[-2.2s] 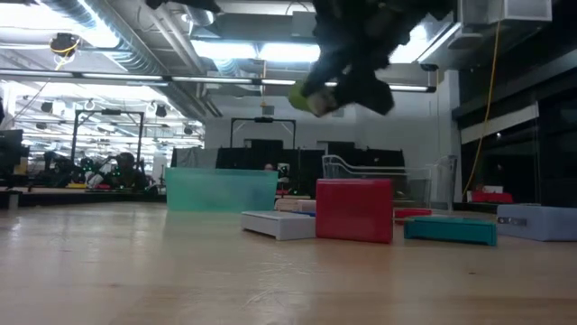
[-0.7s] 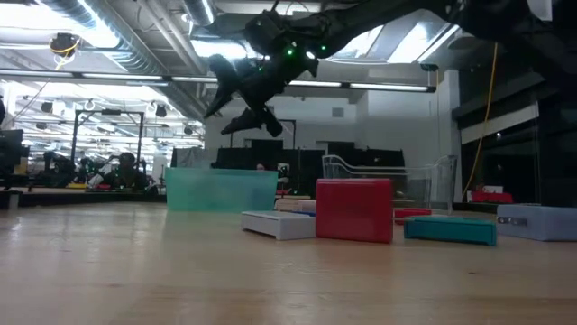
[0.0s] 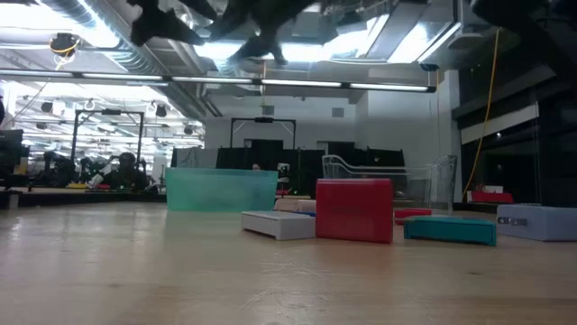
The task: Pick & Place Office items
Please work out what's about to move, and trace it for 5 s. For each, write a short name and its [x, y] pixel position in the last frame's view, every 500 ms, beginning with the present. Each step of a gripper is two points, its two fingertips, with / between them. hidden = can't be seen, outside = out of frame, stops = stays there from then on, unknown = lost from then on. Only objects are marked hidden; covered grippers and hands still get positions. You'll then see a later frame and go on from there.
large red charger: [354, 210] [354, 210] [354, 210] [354, 210] [354, 210] [357, 202] [359, 161] [303, 120] [248, 80] [216, 72] [224, 135]
robot's left gripper: [207, 46]/[218, 22] [244, 124]/[241, 104] [333, 143]/[323, 133] [343, 155]/[335, 142] [352, 187]/[344, 180] [352, 224]/[349, 221] [375, 151]/[376, 140] [313, 79]/[317, 72] [244, 57]/[247, 47] [222, 81]/[225, 72] [228, 149]/[233, 143]
robot's right gripper: [213, 35]/[229, 56] outside outside outside outside outside outside outside outside outside outside

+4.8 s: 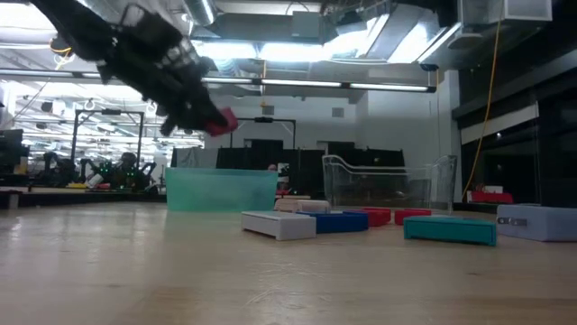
large red charger: [220, 122] [229, 154] [226, 171] [223, 188] [222, 199] stops
robot's left gripper: [222, 132]/[227, 125] [230, 164]/[237, 156] [245, 140]/[253, 126] [291, 89]/[293, 74] [287, 124]/[287, 112] [268, 147]/[279, 136] [271, 169]/[291, 164] [303, 175]/[333, 172] [278, 174]/[317, 174] [273, 192]/[314, 193] [277, 214]/[319, 218]
robot's right gripper: outside outside outside/[420, 3] outside outside outside outside outside outside outside outside

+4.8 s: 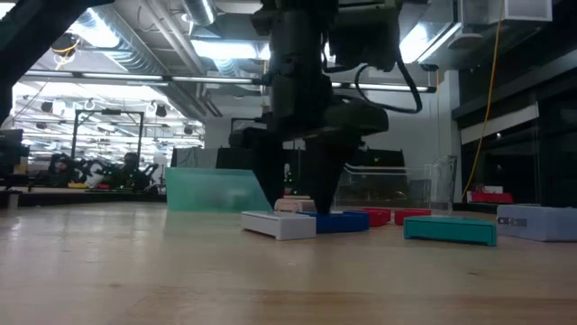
pale pink charger: [302, 209] [296, 208] [293, 208] [293, 208] [282, 207] [278, 207] [291, 164] [287, 92] [283, 112] [243, 144] [224, 179]
robot's left gripper: [277, 210]/[320, 213] [282, 211]/[320, 214] [283, 212]/[315, 212] [272, 203]/[301, 202] [273, 206]/[301, 207] [262, 224]/[292, 230] [283, 213]/[305, 214] [282, 94]/[299, 89] [293, 118]/[306, 112] [232, 153]/[243, 145] [224, 162]/[244, 146]

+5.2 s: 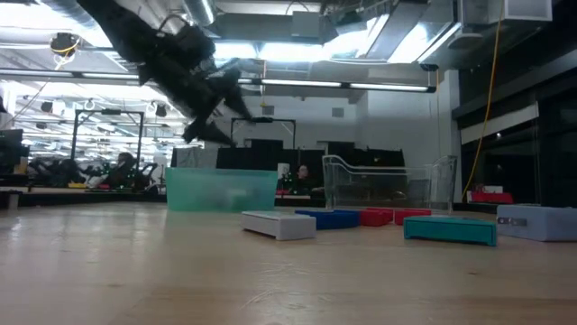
lavender charger: [544, 223] [544, 223] [544, 223] [544, 223] [544, 223] [542, 222] [541, 222] [538, 222] [524, 220] [467, 151] [408, 53]
robot's left gripper: [237, 146]/[256, 125] [291, 9]/outside outside outside outside outside outside outside outside outside [304, 2]/outside
robot's right gripper: outside outside/[423, 4] [523, 97]/[480, 118] [565, 152]/[507, 171] outside/[530, 204] outside/[515, 183] outside/[530, 207] outside/[541, 233] [552, 229]/[524, 232] [493, 175]/[479, 193] outside/[403, 47]

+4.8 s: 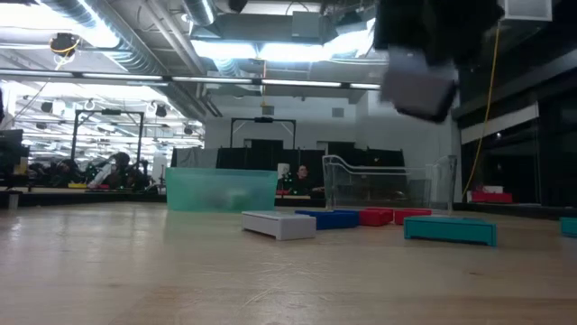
lavender charger: [417, 83] [395, 9] [383, 0] hidden hidden hidden hidden hidden hidden hidden hidden
robot's left gripper: outside outside [236, 11]/outside outside outside outside outside outside outside outside outside
robot's right gripper: [434, 65]/[422, 106] outside/[403, 23] outside/[376, 3] outside outside outside outside outside outside stops

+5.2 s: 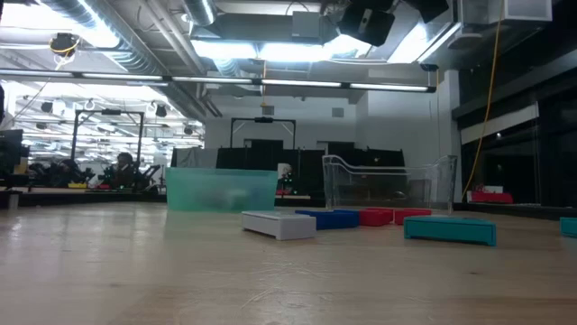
lavender charger: hidden hidden hidden [284, 48] [267, 84] [250, 117] [234, 147] [218, 176] [215, 182] stops
robot's left gripper: outside outside outside [293, 52]/[296, 48] [277, 106]/[283, 102] [248, 112]/[254, 106] [229, 158]/[238, 154] [226, 162]/[245, 153] [264, 108]/[252, 100] [249, 120]/[219, 112] [281, 187]/[246, 182]
robot's right gripper: outside outside outside [333, 13]/[332, 62] [333, 19]/[330, 63] [391, 8]/[381, 45] [421, 37]/[419, 70] [407, 34]/[412, 66] [404, 10]/[406, 43] [405, 4]/[405, 39] outside/[405, 31]

